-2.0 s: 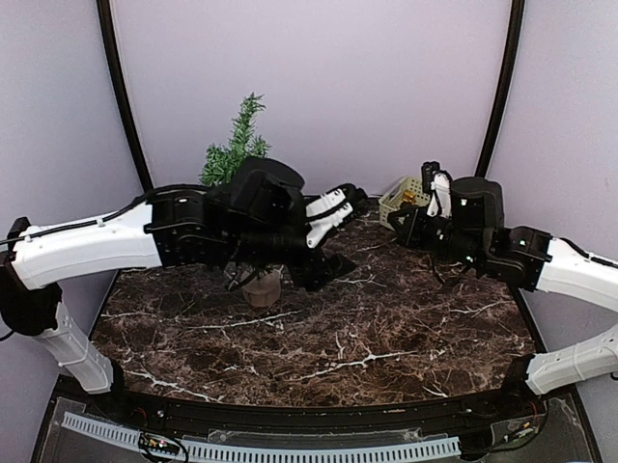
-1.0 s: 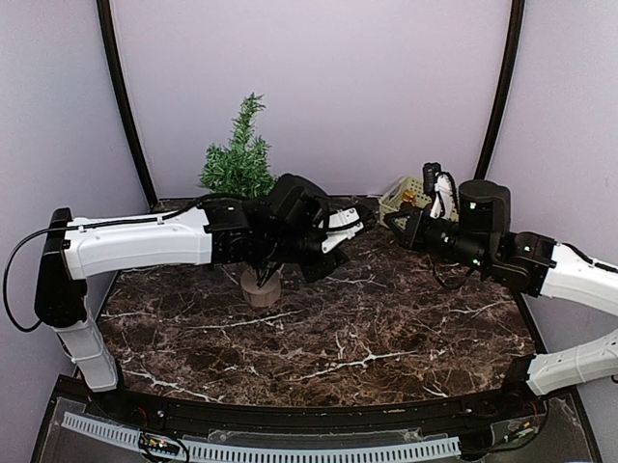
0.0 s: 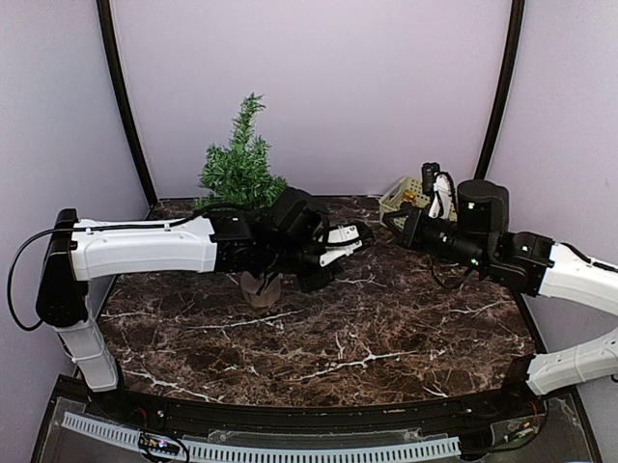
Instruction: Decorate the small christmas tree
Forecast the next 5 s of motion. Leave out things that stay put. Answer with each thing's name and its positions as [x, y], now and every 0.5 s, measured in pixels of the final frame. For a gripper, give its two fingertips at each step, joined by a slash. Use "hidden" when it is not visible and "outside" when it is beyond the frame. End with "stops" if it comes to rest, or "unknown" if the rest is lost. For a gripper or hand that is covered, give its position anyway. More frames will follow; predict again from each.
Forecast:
thin wire string lights: [321, 251] [320, 253] [317, 257] [315, 261] [311, 255] [309, 248] [309, 245] [312, 246] [316, 248] [320, 247] [325, 247]
robot's left gripper: [337, 259]/[341, 271] [335, 263]/[337, 270] [336, 266]/[337, 266] [335, 269]/[335, 269] [335, 269]/[335, 269] [331, 267]/[335, 276] [323, 264]/[324, 267] [319, 267]/[319, 268] [335, 236]/[347, 261] [374, 235]/[391, 267] [392, 262]/[392, 262]
robot's right gripper: [386, 217]/[386, 217] [387, 217]/[387, 217] [376, 260]/[401, 260] [342, 305]/[357, 297] [313, 286]/[332, 280] [330, 267]/[330, 267] [339, 269]/[339, 269] [398, 244]/[398, 244] [417, 248]/[418, 248] stops

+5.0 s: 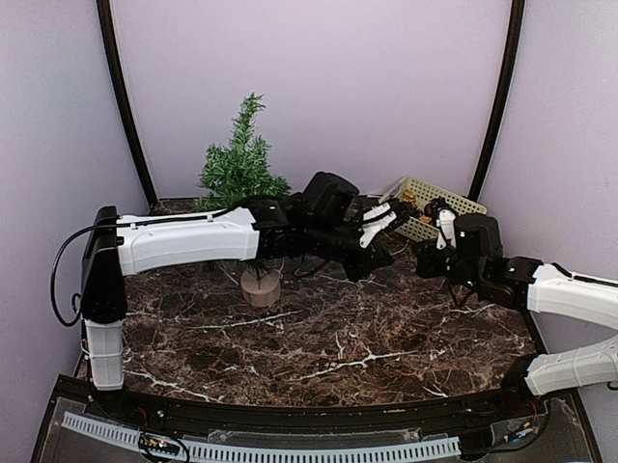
robot's left gripper: [391, 262]/[391, 262] [347, 247]/[347, 247] [343, 251]/[343, 251] [342, 248]/[342, 248] [348, 256]/[348, 256] [347, 266]/[347, 266] [341, 267]/[341, 267] [327, 255]/[342, 273] [246, 242]/[268, 246] [229, 272]/[256, 270] [224, 274]/[239, 273]
robot's right gripper: [415, 246]/[416, 246] [465, 223]/[466, 223] [439, 246]/[469, 255] [431, 254]/[449, 271] [372, 242]/[380, 266] [344, 218]/[348, 238] [361, 212]/[364, 222] [373, 197]/[373, 197] [397, 174]/[397, 174] [392, 182]/[392, 182] [387, 182]/[387, 182]

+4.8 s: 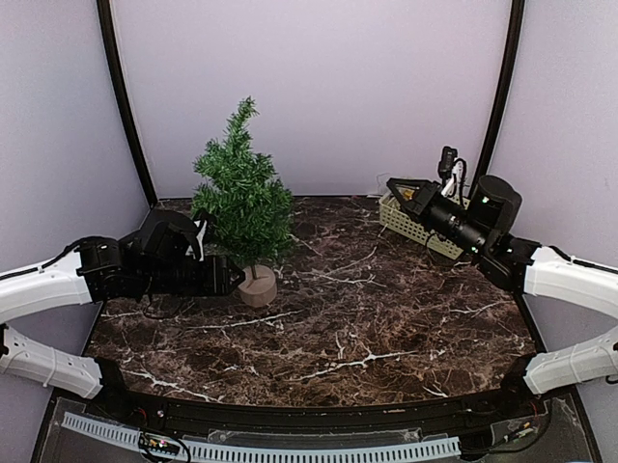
thin wire string lights: [330, 258] [326, 258] [311, 240] [307, 227] [305, 216] [305, 214] [295, 206] [295, 195] [303, 197] [309, 201] [318, 188]
robot's left gripper: [223, 277]/[243, 276] [224, 266]/[224, 266] [208, 255]/[209, 255] [207, 248]/[211, 249] [187, 239]/[208, 242] [219, 258]/[234, 259] [226, 264]/[226, 264] [222, 264]/[222, 264] [219, 264]/[220, 264] stops
robot's right gripper: [389, 183]/[389, 183] [383, 184]/[383, 185] [358, 169]/[358, 169] [347, 150]/[347, 150] [354, 138]/[354, 138] [358, 139]/[358, 139] [326, 138]/[326, 138] [323, 111]/[323, 111] [352, 129]/[352, 129] [369, 147]/[369, 147] [388, 119]/[388, 119]

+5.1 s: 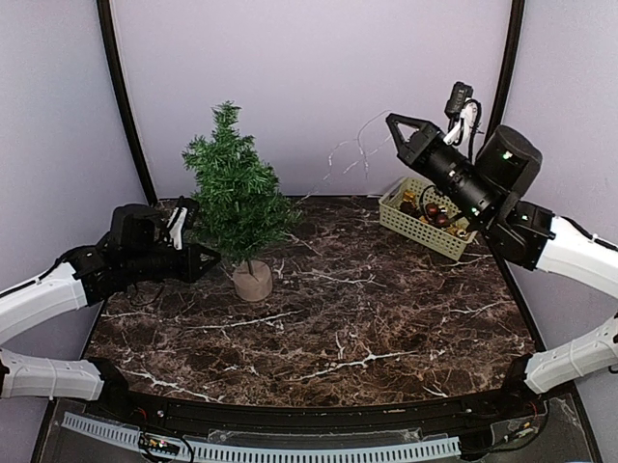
thin wire string lights: [321, 183] [317, 216] [319, 215] [319, 215] [323, 197] [319, 205] [315, 200] [310, 208] [300, 223] [295, 237] [292, 242]
robot's left gripper: [216, 256]/[219, 257] [199, 246]/[220, 248] [221, 258]/[235, 256] [230, 260]/[235, 259] [216, 262]/[216, 262] [211, 261]/[211, 261] [212, 261]/[212, 261] [212, 264]/[212, 264] [211, 264]/[212, 265] [200, 259]/[215, 260] [200, 265]/[217, 265]
robot's right gripper: [389, 119]/[389, 119] [367, 164]/[367, 164] [371, 162]/[371, 162] [370, 162]/[370, 162] [384, 130]/[384, 130] [383, 138]/[383, 138] [371, 122]/[371, 122] [357, 137]/[357, 137] [348, 161]/[355, 163] [350, 185]/[376, 190] [302, 295]/[324, 280]

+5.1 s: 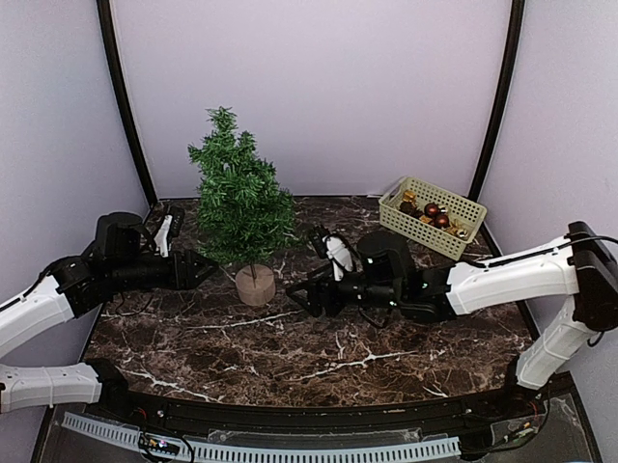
thin wire string lights: [292, 243] [293, 241] [294, 236] [293, 236] [292, 241] [292, 243] [292, 243] [289, 243] [286, 243] [284, 236] [280, 226]
robot's left gripper: [202, 266]/[217, 266] [210, 264]/[210, 264] [195, 247]/[195, 247] [172, 234]/[194, 234] [190, 257]/[209, 256] [203, 261]/[223, 258] [208, 259]/[223, 257] [208, 257]/[225, 254] [203, 251]/[217, 248] [205, 253]/[217, 250] [218, 253]/[220, 253]
robot's right gripper: [288, 292]/[309, 277] [295, 263]/[295, 263] [435, 205]/[435, 205] [430, 258]/[446, 260] [419, 238]/[449, 244] [394, 301]/[425, 300] [390, 293]/[410, 287] [327, 317]/[355, 302] [304, 323]/[326, 308] [307, 323]/[312, 320] [343, 283]/[343, 283]

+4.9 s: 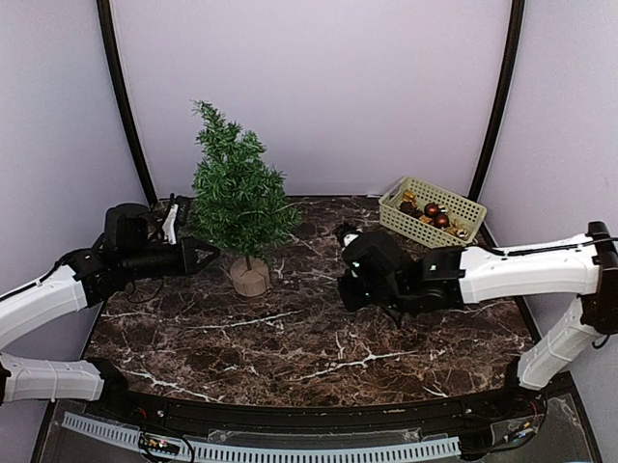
small green christmas tree: [242, 201] [238, 202] [233, 202] [233, 203] [233, 202] [232, 200] [227, 195] stops
thin wire string lights: [281, 227] [276, 221] [271, 216] [268, 214] [267, 215] [263, 223] [257, 224] stops
robot's left gripper: [218, 253]/[219, 252] [196, 244]/[197, 244] [190, 242]/[194, 242] [171, 249]/[188, 244] [208, 275]/[220, 269] [203, 270]/[203, 270] [183, 254]/[183, 254] [168, 238]/[182, 233] [180, 253]/[193, 247] [208, 258]/[221, 253] [202, 254]/[203, 253]
robot's right gripper: [347, 278]/[347, 278] [383, 217]/[383, 217] [371, 223]/[372, 223] [359, 223]/[359, 223] [357, 223]/[357, 223] [362, 239]/[362, 239] [353, 250]/[353, 250] [338, 245]/[338, 245] [335, 239]/[336, 239] stops

